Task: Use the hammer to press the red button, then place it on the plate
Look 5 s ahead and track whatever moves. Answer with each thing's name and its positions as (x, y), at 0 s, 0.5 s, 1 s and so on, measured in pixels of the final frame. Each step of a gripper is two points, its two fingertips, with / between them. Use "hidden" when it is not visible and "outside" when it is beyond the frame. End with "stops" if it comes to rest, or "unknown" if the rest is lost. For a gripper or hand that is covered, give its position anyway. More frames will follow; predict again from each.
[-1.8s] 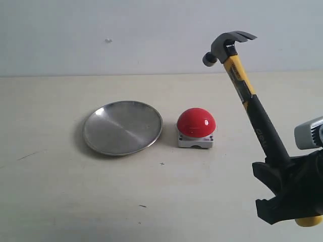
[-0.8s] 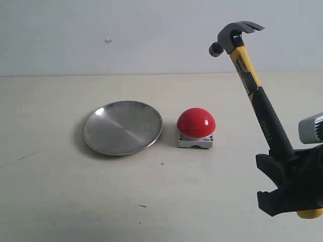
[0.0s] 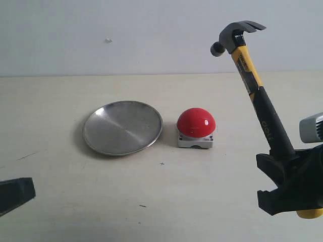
black and yellow claw hammer: (267, 117) (272, 124) (292, 103) (304, 73) (316, 42) (304, 34) (225, 61) (224, 96) (230, 113) (235, 118) (240, 116)
robot's left gripper: (35, 184)/(35, 184) (45, 199)/(45, 199) (45, 199)/(45, 199) (34, 158)/(34, 159) (39, 175)/(39, 175) (40, 176)/(40, 176) stops
robot's right gripper: (257, 161)/(270, 156) (262, 166)/(275, 161) (274, 153)/(288, 149) (265, 161)/(278, 156) (275, 89)/(290, 83) (311, 88)/outside (209, 104)/(222, 98) (214, 161)/(225, 154) (238, 143)/(252, 139) (228, 147)/(240, 143) (238, 151)/(251, 147)

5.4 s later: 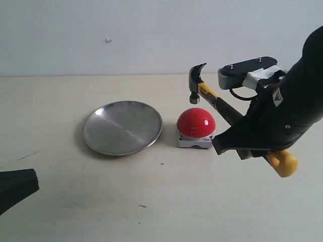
black and yellow claw hammer: (240, 119) (243, 91) (226, 80) (205, 75) (183, 70) (168, 75) (159, 86) (135, 92) (121, 108) (121, 122) (124, 126)
robot's right gripper: (238, 154)/(251, 150) (238, 141)/(251, 137) (251, 107)/(265, 103) (225, 150)/(237, 146) (171, 104)/(182, 105) (143, 119)/(153, 121) (151, 116)/(162, 116) (109, 105)/(120, 108) (112, 122)/(120, 128) (99, 140)/(107, 146) (102, 142)/(110, 148)

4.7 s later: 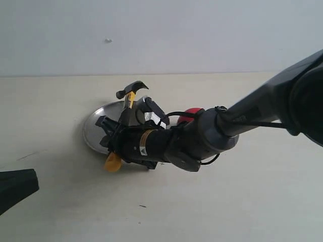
black and yellow claw hammer: (124, 125) (124, 126) (115, 125) (119, 125) stops
robot's right gripper: (102, 141)/(109, 147) (102, 142)/(109, 148) (94, 140)/(102, 146) (97, 142)/(106, 147) (91, 140)/(106, 149) (95, 139)/(110, 148) (98, 138)/(114, 146) (129, 137)/(145, 139) (169, 159)/(170, 159) (188, 187)/(189, 187) (223, 133)/(224, 133)

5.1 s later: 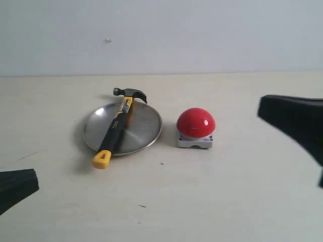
robot's left gripper: (40, 178)/(40, 178) (40, 178)/(40, 178) (40, 178)/(40, 178) (40, 178)/(40, 178) (40, 178)/(40, 178) (40, 178)/(40, 178) (40, 178)/(40, 178) (40, 178)/(40, 178) (31, 170)/(31, 171) outside outside
robot's right gripper: (255, 110)/(255, 109) outside outside outside outside outside outside stops

